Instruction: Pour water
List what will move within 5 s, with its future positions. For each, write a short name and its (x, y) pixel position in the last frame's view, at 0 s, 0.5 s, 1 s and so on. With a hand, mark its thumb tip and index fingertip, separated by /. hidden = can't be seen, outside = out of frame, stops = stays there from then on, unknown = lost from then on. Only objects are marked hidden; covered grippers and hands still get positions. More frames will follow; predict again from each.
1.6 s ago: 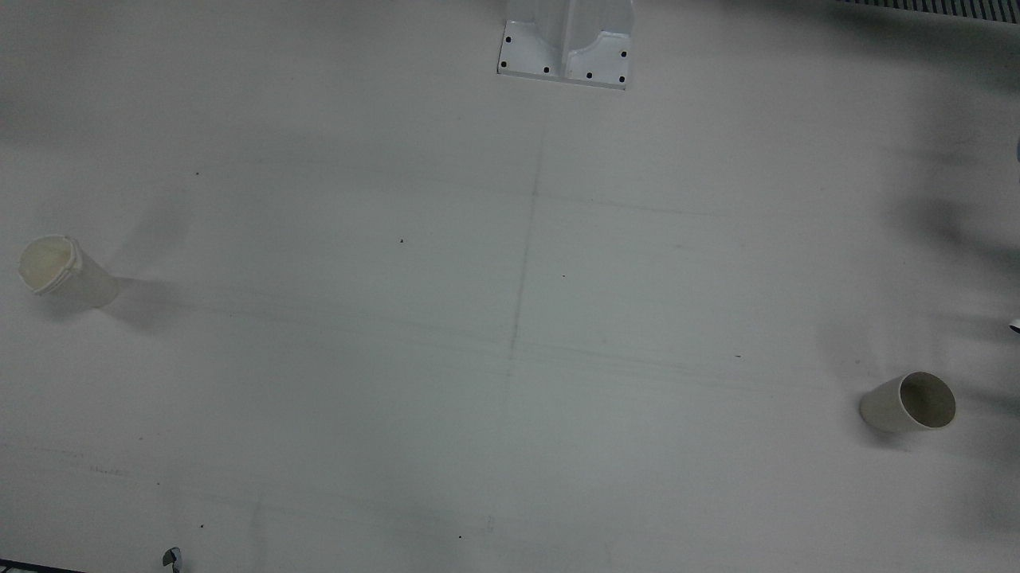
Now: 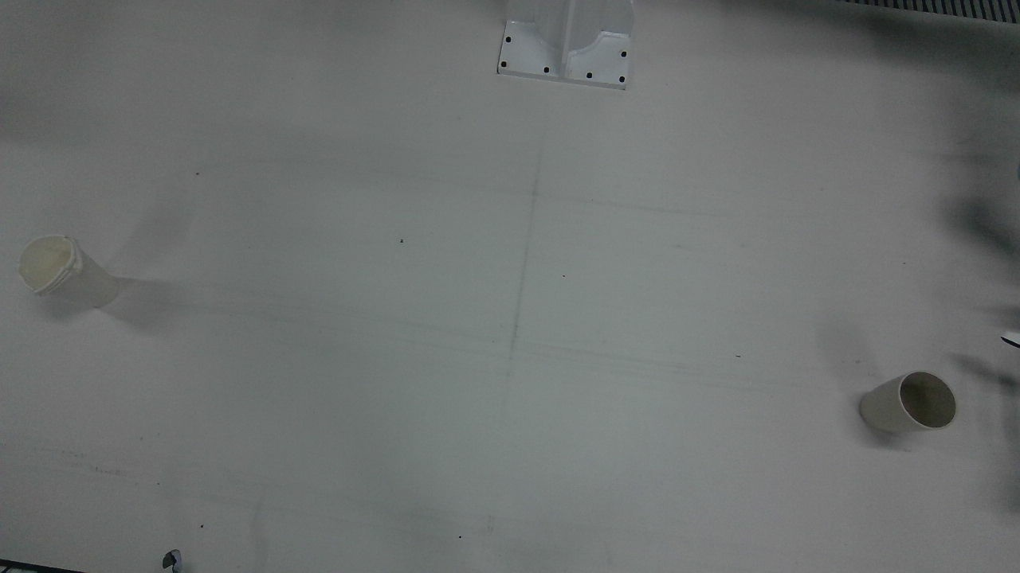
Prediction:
beige cup: (908, 403) (908, 403) (908, 403) (908, 403) (908, 403) (908, 403) (912, 399) (920, 393) (933, 393) (968, 387) (1002, 382)
right robot hand: (1001, 336)/(1018, 485) (973, 340)/(1005, 489) (945, 343)/(990, 493) (917, 343)/(951, 486) (898, 342)/(920, 478) (891, 342)/(906, 472) (886, 346)/(899, 446) (887, 351)/(902, 414) (897, 350)/(916, 415) (927, 352)/(953, 408) (957, 354)/(990, 401)

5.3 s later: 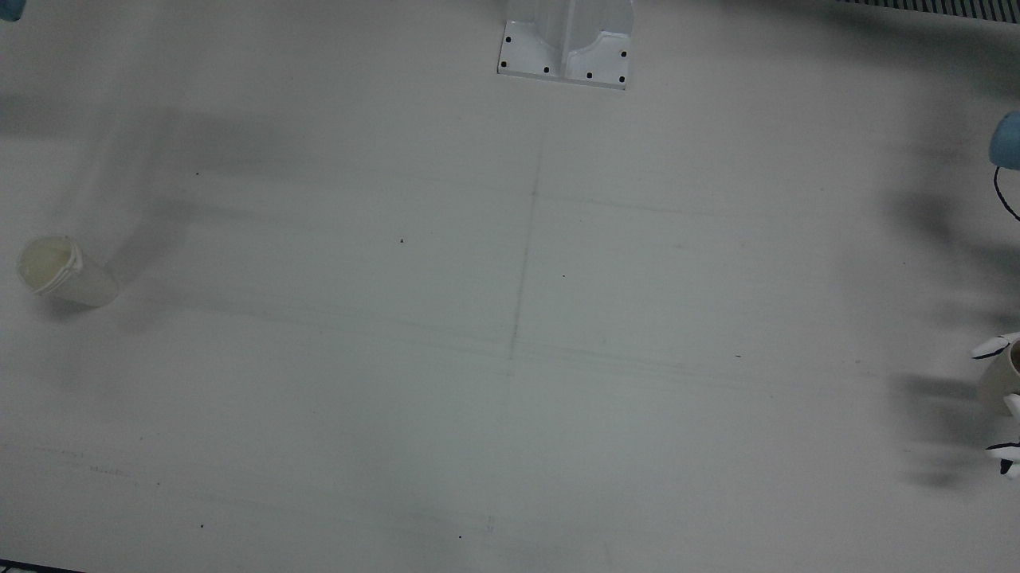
beige cup: (1018, 379) (1018, 380) (1018, 382) (1018, 383) (1018, 382) (1018, 379) (1018, 376) (1018, 374) (1018, 368) (1018, 364) (1008, 362)
left robot hand: outside outside outside (94, 236)/(0, 310) (84, 231)/(0, 311) (69, 224)/(0, 311) (54, 217)/(0, 312) (68, 231)/(0, 314) (80, 233)/(0, 318) (99, 241)/(14, 326) (100, 245)/(31, 311)
right robot hand: (972, 355)/(1009, 398) (976, 356)/(1012, 398) (982, 356)/(1016, 399) (988, 355)/(1018, 399) (991, 353)/(1018, 398) (994, 349)/(1018, 395) (996, 345)/(1018, 393) (998, 343)/(1018, 391) (1001, 337)/(1018, 386) (1002, 332)/(1018, 381) (980, 333)/(999, 380)

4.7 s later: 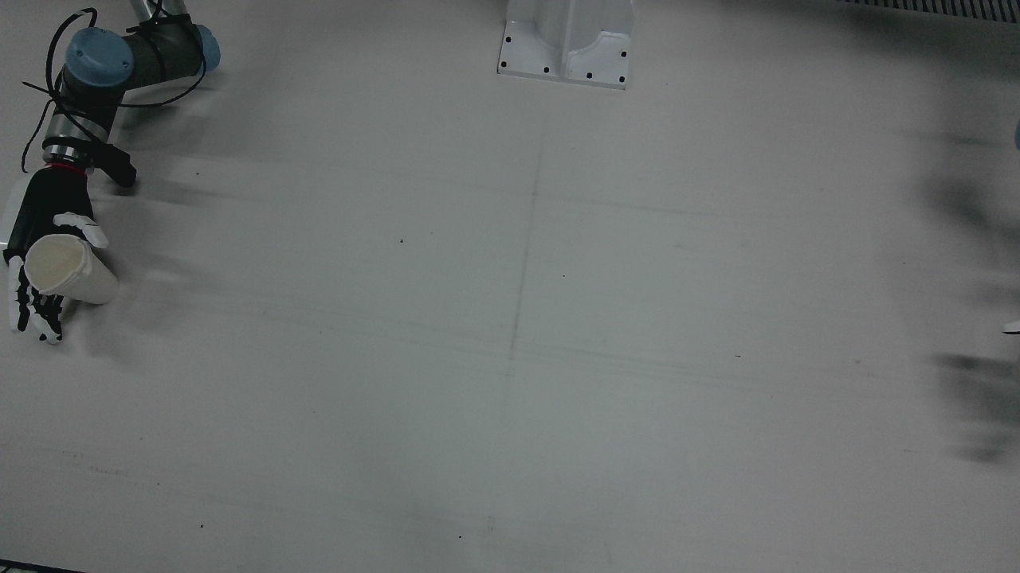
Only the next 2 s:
beige cup: (1018, 363) (1002, 362) (984, 360) (909, 346) (739, 309)
translucent white plastic cup: (70, 269) (50, 257) (29, 245) (27, 232) (56, 217)
left robot hand: (107, 245)/(21, 329) (96, 245)/(35, 303) (86, 245)/(50, 276) (94, 239)/(68, 254) (132, 222)/(94, 241)
right robot hand: (1002, 331)/(1018, 380) (969, 334)/(990, 380) (936, 337)/(959, 379) (870, 323)/(875, 362) (750, 278)/(701, 318)

